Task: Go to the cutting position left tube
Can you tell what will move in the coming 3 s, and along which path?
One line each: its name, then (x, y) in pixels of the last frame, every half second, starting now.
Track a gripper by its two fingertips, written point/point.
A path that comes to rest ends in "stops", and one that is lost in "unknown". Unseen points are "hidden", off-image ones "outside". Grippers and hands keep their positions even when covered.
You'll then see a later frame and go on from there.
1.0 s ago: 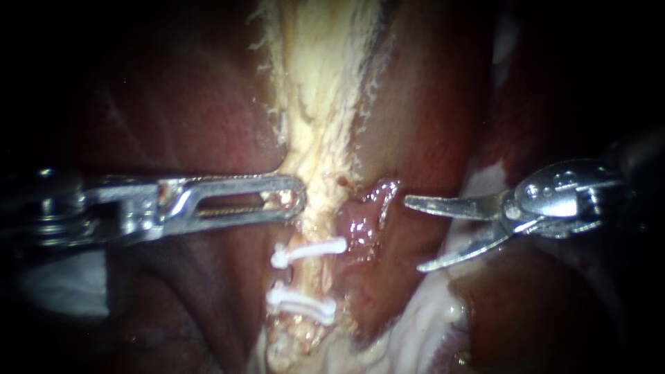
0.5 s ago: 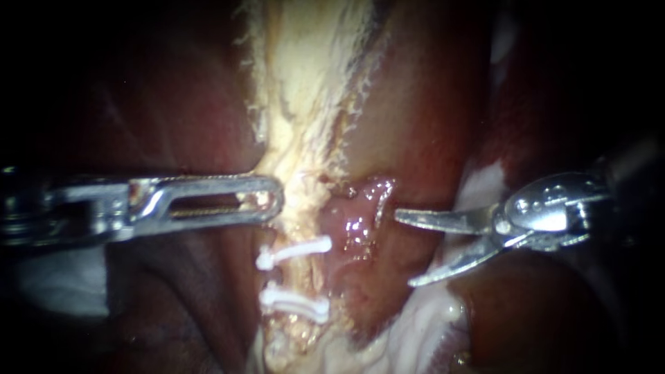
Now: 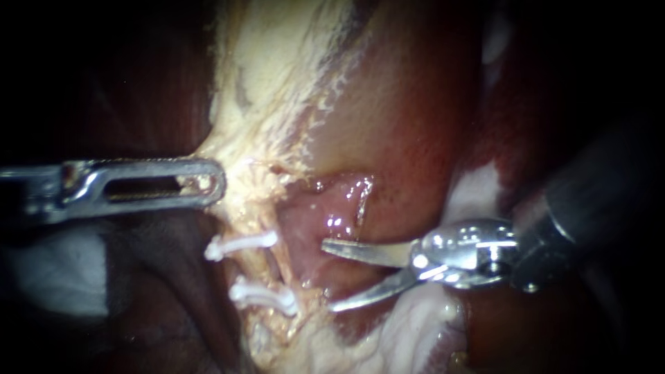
white surgical clip: (263, 296) (259, 298) (258, 301) (257, 305) stops
right gripper: (322, 245)/(329, 308) (263, 259)/(268, 315) (247, 262)/(249, 315) (233, 267)/(235, 321) (206, 272)/(209, 328) (189, 268)/(191, 320) (179, 266)/(180, 315)

